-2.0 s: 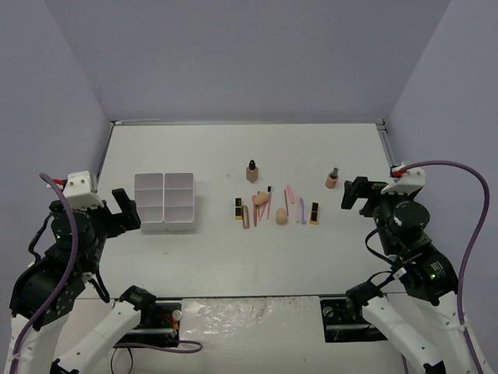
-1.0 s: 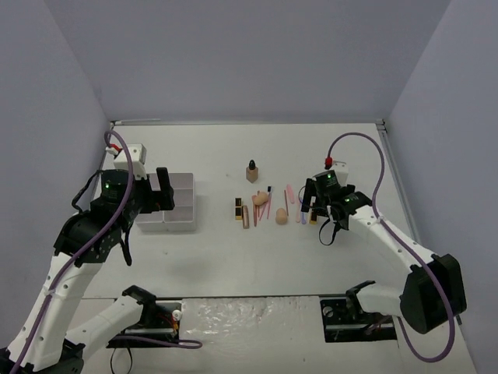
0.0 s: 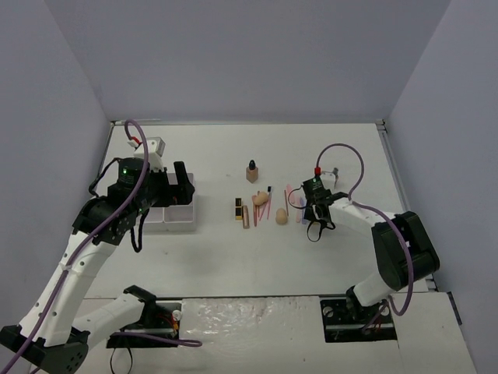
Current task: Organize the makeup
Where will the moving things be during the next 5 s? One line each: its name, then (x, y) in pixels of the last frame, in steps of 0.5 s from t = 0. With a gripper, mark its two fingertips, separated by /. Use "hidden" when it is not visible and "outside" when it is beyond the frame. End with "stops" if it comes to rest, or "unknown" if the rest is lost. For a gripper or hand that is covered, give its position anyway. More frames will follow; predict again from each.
black and gold lipstick: hidden (265, 182) (251, 182) (246, 182) (232, 182) (190, 179) (169, 177) (171, 176) hidden (179, 186) hidden
robot's left gripper: (164, 189)/(193, 188) (194, 182)/(218, 178) (229, 177)/(249, 171) (243, 173)/(249, 172) (244, 174)/(247, 173) (187, 167)/(192, 166) (158, 168)/(163, 168) (168, 160)/(172, 160) (169, 170)/(174, 170) (165, 172)/(173, 172) (155, 167)/(176, 165)
robot's right gripper: (311, 216)/(315, 217) (273, 187)/(277, 186) (247, 189)/(251, 187) (244, 190)/(247, 187) (237, 196)/(255, 182) (247, 202)/(269, 186) (260, 211)/(283, 196) (261, 215)/(284, 200) (263, 218)/(285, 203) (263, 221)/(286, 207) (257, 221)/(279, 210)

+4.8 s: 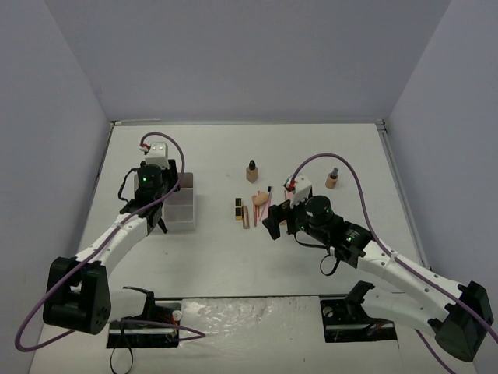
black and gold lipstick: (238, 209) (238, 209) (238, 209) (238, 209) (236, 209) (231, 196) hidden hidden (183, 179) (186, 183) hidden
robot's left gripper: (163, 174)/(174, 173) (159, 172)/(183, 167) (218, 185)/(240, 185) (231, 202)/(245, 202) (232, 204)/(240, 204) (233, 199)/(237, 199) (197, 152)/(202, 152) (179, 161)/(183, 160) (173, 158)/(178, 157) (177, 162)/(182, 162) (175, 169)/(186, 169)
robot's right gripper: (263, 222)/(286, 208) (251, 212)/(272, 205) (264, 209)/(288, 205) (279, 214)/(303, 211) (283, 216)/(308, 213) (284, 217)/(309, 214) (284, 217)/(309, 214) (281, 219)/(306, 214) stops

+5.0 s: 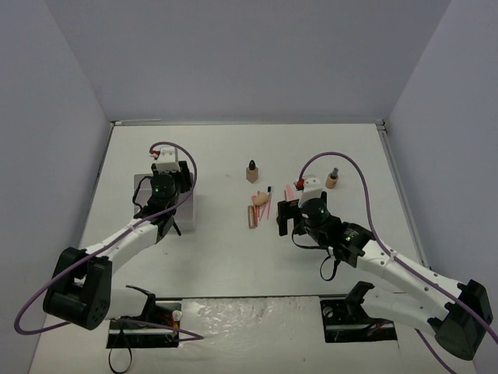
rose gold lipstick tube: (251, 217) (251, 217) (251, 217) (250, 217) hidden hidden hidden hidden hidden hidden (177, 187)
robot's left gripper: (175, 170)/(186, 169) (189, 158)/(209, 155) (235, 211)/(254, 211) (245, 219)/(254, 219) (246, 216)/(249, 216) (191, 167)/(194, 167) (173, 171)/(176, 171) (175, 172)/(178, 171) (171, 175)/(181, 174) (176, 160)/(197, 159) (245, 186)/(264, 192)
robot's right gripper: (278, 219)/(303, 213) (278, 219)/(303, 212) (281, 214)/(307, 209) (283, 215)/(309, 209) (283, 215)/(309, 209) (281, 211)/(309, 205) stops

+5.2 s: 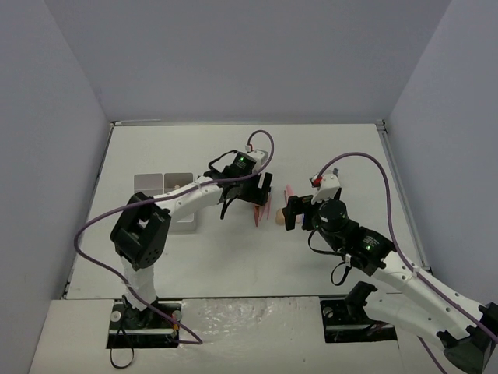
beige makeup sponge: (261, 199) (261, 199) (261, 199) (233, 175) hidden (149, 187) (149, 183) (149, 183) (149, 183) hidden hidden
robot's left gripper: (250, 193)/(268, 199) (259, 199)/(270, 202) (263, 201)/(263, 202) (231, 178)/(232, 178) (156, 187)/(157, 186) (149, 189)/(149, 189) (148, 181)/(148, 181) (148, 185)/(153, 180) (145, 186)/(154, 175) (144, 181)/(155, 168) (134, 191)/(158, 178)
robot's right gripper: (284, 209)/(311, 203) (287, 210)/(314, 204) (287, 210)/(315, 204) (287, 211)/(315, 205) (284, 211)/(312, 205) (285, 211)/(312, 205) (286, 210)/(313, 204) (286, 210)/(314, 204) (285, 211)/(312, 205) (282, 214)/(309, 209) (275, 219)/(296, 216)

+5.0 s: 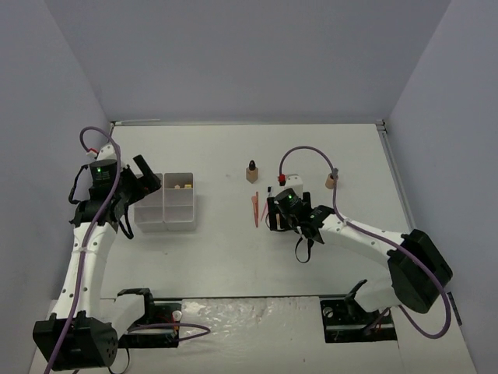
beige makeup sponge: (282, 216) hidden hidden (262, 198) (255, 199) (256, 199) (256, 198) (254, 195) (223, 190) (154, 182) (150, 182)
robot's left gripper: (134, 192)/(158, 180) (148, 193)/(172, 184) (182, 196)/(205, 190) (225, 189)/(246, 184) (249, 192)/(260, 189) (253, 192)/(259, 190) (253, 193)/(261, 190) (259, 193)/(260, 192) (215, 185)/(216, 185) (149, 178)/(149, 177) (145, 180)/(145, 178)
robot's right gripper: (275, 219)/(295, 216) (274, 220)/(286, 218) (278, 218)/(280, 217) (259, 206)/(260, 205) (254, 205)/(255, 204) (254, 203)/(256, 202) (255, 201)/(256, 200) (254, 200)/(258, 198) (253, 205)/(275, 193) (261, 204)/(284, 193) (269, 202)/(293, 193)

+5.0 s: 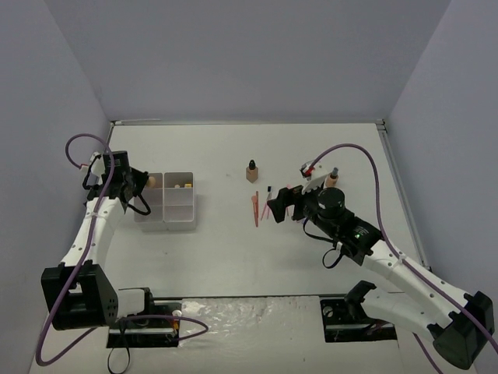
purple eyebrow razor: (303, 211) (303, 211) (303, 211) (303, 211) (303, 211) (303, 211) (303, 211) (303, 211) hidden (250, 199) (249, 199)
robot's left gripper: (145, 180)/(145, 179) (145, 183)/(149, 176) (144, 185)/(149, 174) (123, 184)/(146, 167) (136, 206)/(162, 197) (146, 204)/(172, 198) (154, 204)/(179, 199) (157, 204)/(181, 198) (182, 191)/(205, 185) (229, 189)/(246, 186) (247, 185)/(247, 184)
robot's right gripper: (269, 202)/(293, 192) (273, 203)/(297, 194) (274, 204)/(299, 195) (291, 206)/(313, 206) (301, 212)/(312, 213) (303, 212)/(309, 213) (302, 211)/(309, 212) (303, 211)/(304, 211) (282, 203)/(284, 203) (249, 197)/(250, 196) (247, 197)/(248, 197)

